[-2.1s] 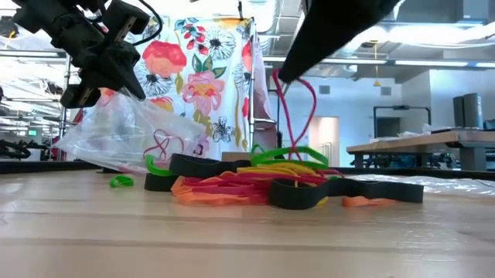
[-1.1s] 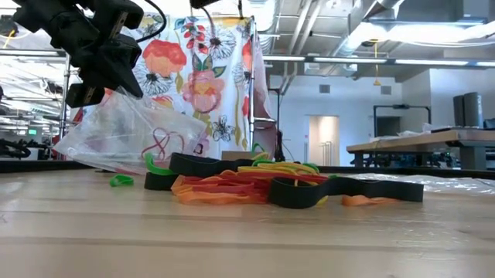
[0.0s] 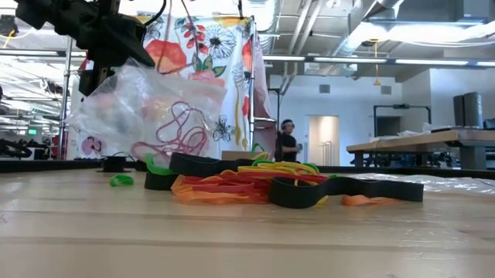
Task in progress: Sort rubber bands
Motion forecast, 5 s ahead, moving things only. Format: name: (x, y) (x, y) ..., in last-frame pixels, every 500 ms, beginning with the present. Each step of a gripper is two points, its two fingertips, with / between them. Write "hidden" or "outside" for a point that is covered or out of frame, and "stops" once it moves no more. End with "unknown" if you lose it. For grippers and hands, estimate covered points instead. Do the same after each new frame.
clear plastic bag: (147, 111) (152, 101) (157, 90) (156, 89) (157, 89) (156, 89) (158, 82) (150, 84) (130, 110) (127, 112) (130, 109)
red rubber band: (177, 35) (180, 36) (182, 37) (182, 40) (179, 49) (191, 69) (191, 73) (179, 83) (159, 125) (160, 125) (163, 123)
robot's left gripper: (153, 68)/(153, 68) (152, 67)/(152, 67) (157, 38)/(157, 38) (157, 40)/(157, 40) (157, 40)/(157, 40) (157, 40)/(157, 40) (159, 28)/(159, 28) (158, 25)/(158, 25) (139, 65)/(139, 65) (134, 66)/(134, 66) (139, 63)/(139, 63)
robot's right gripper: outside outside outside outside (169, 5)/(169, 5) (178, 20)/(184, 26) (229, 4)/(233, 9) (233, 4)/(237, 9) (245, 6)/(248, 14) (221, 121)/(227, 129) (219, 196)/(225, 192)

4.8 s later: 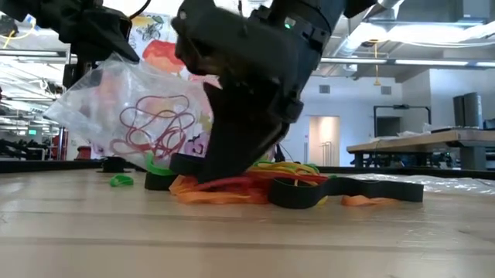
red rubber band: (230, 184) (230, 184) hidden (258, 66) (259, 126) (235, 195) (224, 222) (225, 219) (222, 221) stops
orange rubber band: (217, 198) (215, 195) (127, 142) (87, 178) (81, 190) stops
orange rubber band: (213, 192) (213, 192) (168, 130) (159, 180) (159, 196) stops
orange rubber band: (224, 180) (226, 183) (213, 32) (239, 49) (247, 127) (240, 202) (237, 232) (237, 230) (242, 231) stops
robot's right gripper: (207, 190)/(214, 188) (223, 179)/(223, 179) outside (260, 26)/(260, 26) (258, 103)/(258, 106) (247, 86)/(248, 97) (241, 85)/(242, 95) (272, 213)/(271, 212) (277, 220)/(277, 220) (226, 104)/(226, 104) (306, 156)/(293, 161)

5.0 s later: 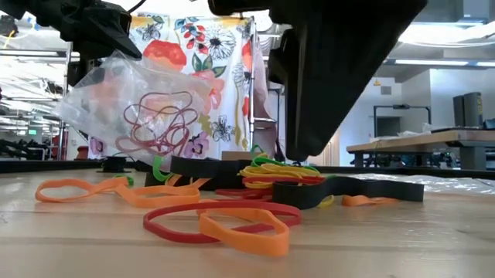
clear plastic bag: (134, 107) (139, 108) (140, 109) (140, 109) (140, 109) (139, 109) (136, 106) (134, 99) (133, 97) (133, 97) (127, 100)
red rubber band: (166, 120) (167, 124) (168, 124) (168, 124) (168, 124) (167, 124) (167, 122) (166, 116) (161, 114) (160, 114) (153, 117)
red rubber band: (221, 222) (221, 222) (236, 182) (231, 97) (204, 11) (152, 40) (150, 51) (164, 78) (171, 82) (167, 81) (166, 84)
orange rubber band: (244, 232) (244, 232) (256, 191) (172, 186) (54, 204) (56, 208) stops
robot's left gripper: (141, 60)/(141, 60) (145, 63)/(145, 63) (145, 64)/(145, 64) (147, 64)/(147, 64) (146, 64)/(146, 64) (146, 65)/(146, 65) (142, 60)/(142, 60) (143, 46)/(143, 46) stops
robot's right gripper: (306, 156)/(293, 161) (273, 196)/(249, 189) (302, 218)/(301, 217) outside (195, 13)/(195, 13) (154, 19)/(154, 19) (148, 34)/(148, 34) (171, 77)/(171, 77) (192, 87)/(192, 87) (176, 76)/(176, 76) (181, 83)/(181, 83)

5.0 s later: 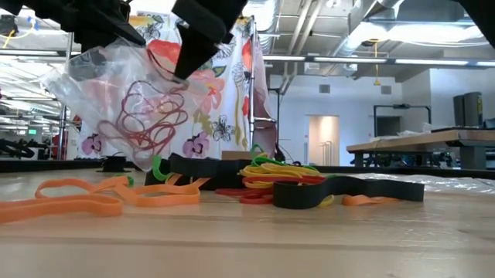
clear plastic bag: (127, 100) (131, 102) (131, 102) (130, 101) (128, 99) (117, 95) (125, 100) (129, 105) (130, 109) stops
red rubber band: (153, 117) (158, 121) (159, 121) (158, 120) (156, 119) (144, 116) (152, 122) (156, 127) (157, 130) stops
red rubber band: (166, 84) (167, 87) (168, 91) (161, 100) (153, 111) (140, 108) (146, 116) (150, 123) (152, 127) stops
robot's left gripper: (145, 46)/(145, 46) (147, 52)/(147, 52) (147, 52)/(147, 52) (147, 52)/(147, 52) (145, 47)/(145, 47) (146, 44)/(146, 44) (145, 47)/(145, 47) (142, 53)/(142, 53) (141, 64)/(141, 64) stops
robot's right gripper: (181, 83)/(181, 83) (175, 76)/(175, 75) (168, 52)/(175, 52) (154, 40)/(154, 40) (159, 59)/(159, 59) (157, 83)/(157, 83) (178, 51)/(181, 54) (265, 63)/(266, 66) (189, 141)/(194, 144) (217, 192)/(222, 190) (220, 177)/(224, 176)

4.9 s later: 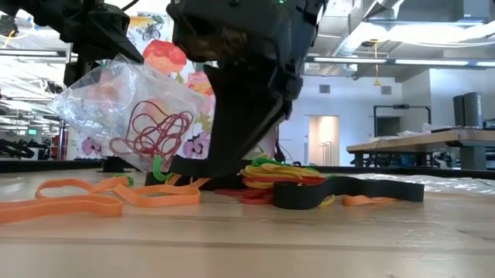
clear plastic bag: (130, 110) (130, 110) (130, 110) (130, 110) (130, 110) (128, 109) (125, 107) (124, 107) (119, 108) stops
red rubber band: (157, 131) (157, 131) (157, 131) (157, 131) (157, 131) (157, 131) (155, 131) (154, 131) (146, 132) stops
red rubber band: (152, 128) (152, 128) (152, 128) (152, 128) (152, 128) (152, 128) (150, 127) (149, 127) (142, 127) stops
red rubber band: (247, 193) (247, 192) (243, 194) hidden hidden hidden (161, 47) (154, 73) (158, 95) (163, 103) (164, 103)
red rubber band: (282, 181) (285, 181) (286, 183) (245, 186) (213, 189) stops
yellow rubber bands: (278, 176) (283, 177) (285, 177) (268, 177) (255, 178) stops
robot's right gripper: (214, 175)/(219, 174) (241, 203)/(246, 201) (229, 187)/(229, 187) (204, 24)/(204, 24) outside outside (162, 5)/(162, 5) (155, 36)/(155, 36) (169, 84)/(169, 84) (151, 79)/(151, 79) (162, 81)/(165, 82)

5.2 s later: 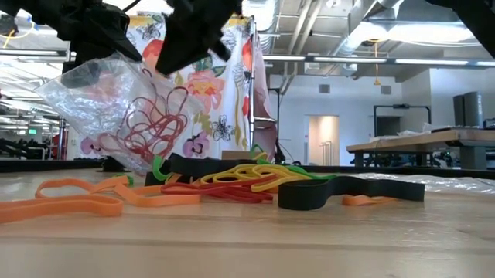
clear plastic bag: (118, 108) (118, 108) (119, 109) (121, 109) (123, 109) (122, 112) (137, 103) (141, 100) stops
red rubber band: (148, 134) (148, 134) (149, 134) (150, 134) (152, 134) (153, 135) (158, 128) (161, 124) stops
red rubber band: (145, 127) (145, 127) (146, 128) (147, 129) (149, 130) (151, 132) (156, 125) (159, 122) stops
red rubber band: (164, 103) (162, 110) (160, 113) (159, 116) (161, 119) (162, 120) (167, 112) (171, 109) stops
orange rubber band: (159, 196) (159, 196) (159, 196) (159, 196) (159, 196) (159, 196) (159, 196) (160, 177) (162, 145) (160, 102) (146, 107)
red rubber band: (213, 189) (213, 189) (213, 189) (213, 189) (213, 189) (213, 189) (213, 189) (207, 173) (197, 145) (185, 105) (177, 106)
robot's left gripper: (141, 62)/(141, 62) (141, 62)/(141, 62) (140, 62)/(140, 62) (141, 62)/(141, 62) (140, 62)/(140, 62) (141, 65)/(141, 65) (154, 48)/(154, 48) (153, 51)/(153, 51) stops
robot's right gripper: (163, 67)/(167, 69) (193, 79)/(193, 79) (170, 88)/(170, 88) (186, 96)/(186, 96) (270, 101)/(270, 101) (247, 42)/(247, 42) (153, 79)/(161, 101) (171, 202)/(178, 202) (200, 201)/(201, 201) (170, 58)/(170, 58) (157, 29)/(161, 37)

